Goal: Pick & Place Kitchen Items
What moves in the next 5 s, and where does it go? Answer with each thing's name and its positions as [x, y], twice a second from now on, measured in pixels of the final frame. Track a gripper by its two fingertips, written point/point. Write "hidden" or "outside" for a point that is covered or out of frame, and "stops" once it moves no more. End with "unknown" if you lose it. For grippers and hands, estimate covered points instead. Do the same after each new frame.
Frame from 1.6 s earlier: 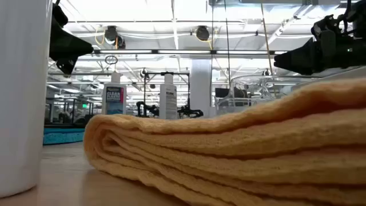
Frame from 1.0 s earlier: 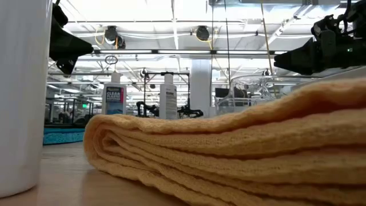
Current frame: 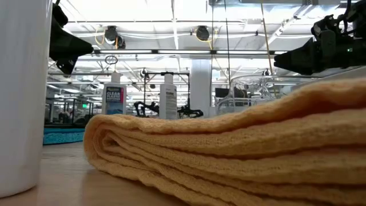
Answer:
robot's left gripper: [93, 49]/[91, 46] [93, 49]/[91, 46] [93, 49]/[91, 46] [93, 49]/[91, 46] [93, 49]/[91, 46] [96, 50]/[95, 48] [99, 30]/[98, 28] [102, 36]/[102, 34] [97, 59]/[100, 58] [91, 88]/[100, 86] [99, 103]/[107, 101]

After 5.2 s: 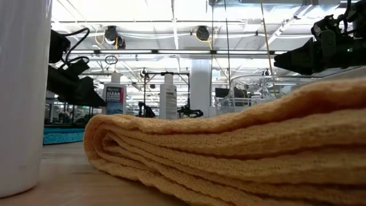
white bottle with blue label: [114, 103] [114, 103] [115, 103] [116, 103] [124, 87] [143, 57] [160, 34] [175, 43] [180, 49] [179, 51] [179, 52]
robot's left gripper: [100, 106]/[107, 105] [108, 105]/[114, 104] [117, 107]/[123, 107] [117, 111]/[120, 111] [126, 91]/[129, 90] [145, 57]/[147, 56] [164, 40]/[166, 37] [178, 52]/[180, 49] [183, 56]/[184, 53] [182, 58]/[183, 55] [182, 59]/[183, 56]
robot's right gripper: [275, 63]/[274, 68] [275, 64]/[274, 68] [275, 63]/[274, 68] [275, 63]/[274, 68] [275, 63]/[274, 68] [275, 64]/[274, 68] [275, 47]/[274, 60] [275, 33]/[276, 47] [224, 9]/[227, 19] [181, 16]/[184, 26] [177, 21]/[178, 26]

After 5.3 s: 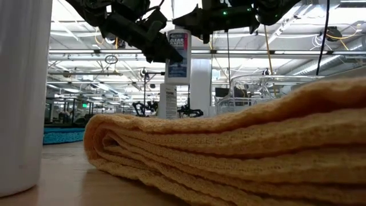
white bottle with blue label: [178, 54] [204, 67] [227, 92] [233, 102] [238, 107] [239, 108] stops
robot's left gripper: [180, 62]/[182, 58] [171, 50]/[177, 45] [171, 52]/[177, 47] [171, 51]/[178, 46] [171, 51]/[178, 47] [171, 51]/[178, 47] [167, 55]/[174, 51] [149, 90]/[157, 86] [156, 105]/[166, 105] [168, 107]/[180, 108] [161, 114]/[174, 116]
robot's right gripper: [178, 25]/[179, 28] [199, 38]/[201, 40] [223, 70]/[226, 71] [226, 78]/[229, 78] [228, 85]/[232, 85] [229, 87]/[236, 88] [227, 73]/[237, 73] [224, 52]/[233, 53] [222, 51]/[230, 52] [221, 51]/[229, 52] [222, 57]/[230, 58]

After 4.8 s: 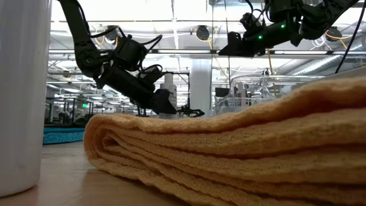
white bottle with black text: [168, 104] [168, 104] [168, 104] [168, 104] [167, 104] [167, 105] [168, 99] [180, 80] [186, 71] stops
robot's left gripper: [164, 110]/[176, 113] [160, 117]/[173, 117] [165, 118]/[177, 119] [168, 114]/[179, 117] [168, 115]/[177, 115] [169, 117]/[174, 117] [171, 112]/[174, 111] [188, 86]/[189, 84] [194, 79]/[194, 77] stops
robot's right gripper: [221, 54]/[229, 55] [221, 56]/[229, 58] [220, 53]/[227, 54] [213, 45]/[219, 49] [213, 40]/[219, 43] [213, 34]/[219, 36] [215, 46]/[222, 49] [210, 38]/[213, 44] [196, 33]/[196, 41] [184, 35]/[184, 43] [184, 40]/[184, 43]

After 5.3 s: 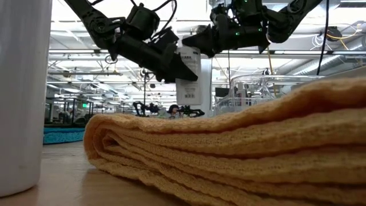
white bottle with black text: [188, 73] [195, 69] [201, 64] [208, 69] [215, 80] [221, 91] [222, 100] [222, 105] stops
robot's right gripper: [186, 40]/[186, 42] [196, 40]/[197, 42] [210, 38]/[212, 40] [214, 45]/[216, 46] [218, 57]/[221, 58] [219, 71]/[222, 71] [220, 80]/[223, 81] [221, 82]/[224, 83] [222, 84]/[225, 85] [219, 87]/[222, 88] [218, 87]/[222, 88]

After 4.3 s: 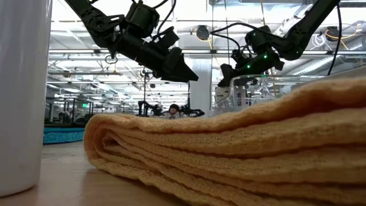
robot's left gripper: [188, 81]/[198, 78] [189, 80]/[198, 77] [189, 80]/[198, 77] [188, 81]/[197, 78] [139, 39]/[136, 27] [26, 40]/[34, 15] outside outside outside outside outside
robot's right gripper: [221, 85]/[224, 85] [219, 87]/[222, 88] [218, 87]/[223, 88] [218, 68]/[226, 71] [221, 64]/[229, 67] [220, 59]/[228, 63] [215, 55]/[223, 58] [211, 48]/[218, 52] [211, 46]/[218, 50] [211, 42]/[218, 47] [211, 39]/[218, 43]

